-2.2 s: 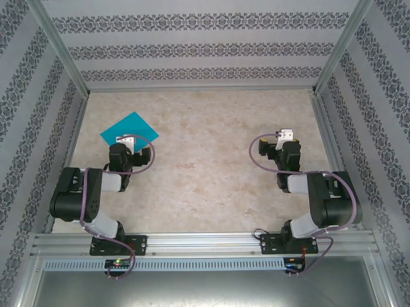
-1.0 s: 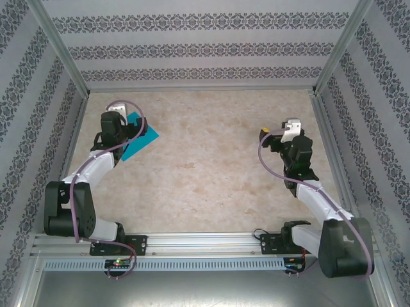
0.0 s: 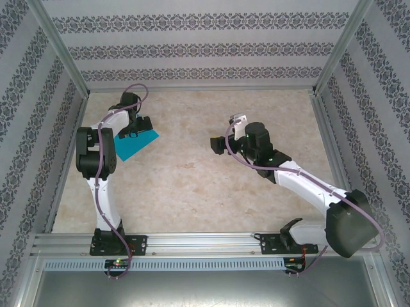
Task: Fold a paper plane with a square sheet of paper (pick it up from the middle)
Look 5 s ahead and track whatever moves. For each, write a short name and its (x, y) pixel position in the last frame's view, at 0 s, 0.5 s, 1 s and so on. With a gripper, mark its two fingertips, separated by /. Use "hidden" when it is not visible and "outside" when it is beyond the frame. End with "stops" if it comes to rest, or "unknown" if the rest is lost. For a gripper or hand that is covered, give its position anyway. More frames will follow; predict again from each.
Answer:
teal square paper sheet: (129, 135) (129, 135) (129, 135) (140, 135) (153, 139) (165, 143) (187, 153) (211, 166) stops
robot's left gripper: (127, 134)/(146, 128) (124, 137)/(143, 131) (125, 138)/(144, 132) (136, 137)/(156, 135) (149, 140)/(169, 140) (159, 146)/(179, 146) (185, 160)/(206, 161) (204, 169)/(226, 171) (191, 159)/(214, 162) (169, 164)/(190, 165) (162, 166)/(183, 166)
robot's right gripper: (213, 138)/(232, 131) (211, 138)/(231, 132) (211, 136)/(231, 131) (215, 137)/(235, 133) (221, 139)/(241, 136) (228, 141)/(248, 138) (227, 153)/(247, 151) (230, 161)/(249, 158) (220, 166)/(240, 162) (210, 157)/(232, 156) (205, 159)/(226, 159)

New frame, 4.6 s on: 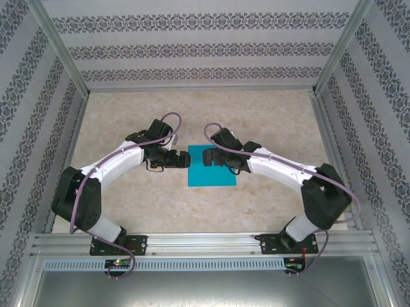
teal square paper sheet: (211, 166) (211, 166) (211, 166) (210, 165) (208, 165) (208, 165) (208, 165) (197, 160) (190, 161) (194, 169) (197, 169)
robot's left gripper: (167, 165)/(187, 165) (162, 167)/(182, 166) (163, 167)/(183, 166) (163, 168)/(183, 167) (163, 168)/(183, 167) (163, 168)/(183, 167) (163, 168)/(183, 168) (160, 166)/(180, 164) (162, 157)/(181, 154) (175, 166)/(188, 161) (185, 173)/(195, 171)
robot's right gripper: (209, 158)/(231, 157) (203, 159)/(224, 159) (203, 160)/(222, 161) (202, 159)/(220, 159) (200, 160)/(217, 159) (200, 160)/(215, 159) (204, 160)/(211, 159) (197, 153)/(198, 153) (192, 151)/(193, 152) (200, 162)/(202, 163) (203, 166)/(207, 168)

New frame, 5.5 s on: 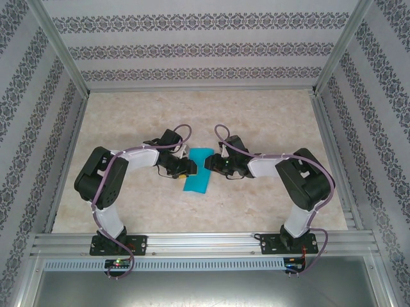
robot's left gripper: (188, 176)/(196, 174) (190, 175)/(198, 173) (192, 172)/(200, 170) (193, 166)/(203, 165) (193, 160)/(202, 159) (194, 163)/(200, 162) (194, 170)/(201, 169) (196, 170)/(202, 169) (197, 170)/(204, 169) (198, 170)/(204, 169) (200, 165)/(207, 164)
robot's right gripper: (206, 165)/(212, 168) (209, 158)/(219, 159) (211, 157)/(221, 157) (215, 158)/(221, 158) (215, 159)/(220, 158) (214, 159)/(220, 159) (212, 160)/(219, 159) (214, 155)/(223, 155) (211, 161)/(216, 162) (212, 166)/(217, 167) (213, 166)/(217, 168)

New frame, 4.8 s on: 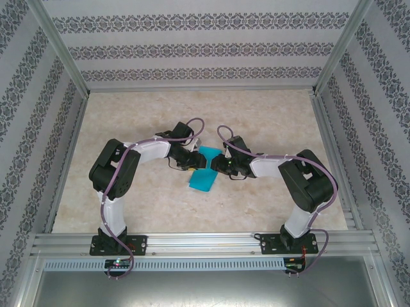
robot's left gripper: (198, 169)/(205, 168) (200, 163)/(207, 162) (197, 170)/(204, 169) (197, 168)/(205, 168) (196, 166)/(206, 165) (196, 160)/(208, 159) (198, 162)/(209, 161) (206, 161)/(207, 161) (216, 160)/(217, 160) (221, 165)/(222, 165) (218, 167)/(220, 167)
robot's right gripper: (212, 166)/(216, 168) (214, 167)/(217, 168) (214, 165)/(220, 167) (218, 158)/(227, 161) (215, 160)/(221, 162) (218, 162)/(223, 164) (221, 163)/(226, 165) (221, 163)/(227, 165) (226, 159)/(231, 161) (231, 162)/(236, 165) (230, 158)/(234, 161)

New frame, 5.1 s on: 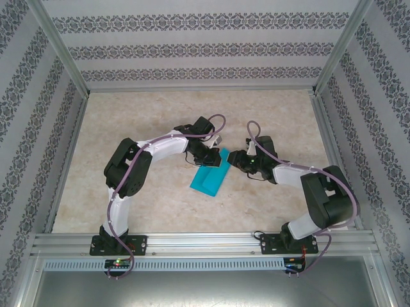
robot's left gripper: (218, 166)/(219, 166) (212, 165)/(214, 165) (210, 166)/(212, 166) (207, 167)/(209, 167) (206, 167)/(208, 167) (206, 167)/(209, 167) (206, 167)/(209, 168) (207, 166)/(210, 166) (208, 166)/(211, 166) (207, 165)/(213, 165) (199, 162)/(207, 163)
robot's right gripper: (227, 159)/(232, 162) (220, 157)/(224, 159) (220, 158)/(224, 160) (219, 159)/(224, 161) (221, 162)/(228, 165) (216, 162)/(224, 166) (218, 163)/(226, 166) (217, 164)/(226, 167) stops

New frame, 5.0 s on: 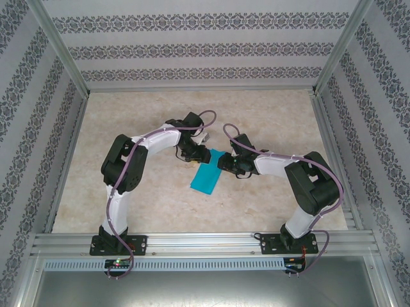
robot's left gripper: (199, 162)/(207, 163) (197, 161)/(204, 162) (190, 161)/(197, 162) (194, 161)/(201, 161) (193, 163)/(200, 163) (193, 164)/(200, 164) (194, 164)/(201, 164) (195, 165)/(202, 165) (202, 165)/(205, 165) (204, 167)/(207, 167) (204, 167)/(206, 167)

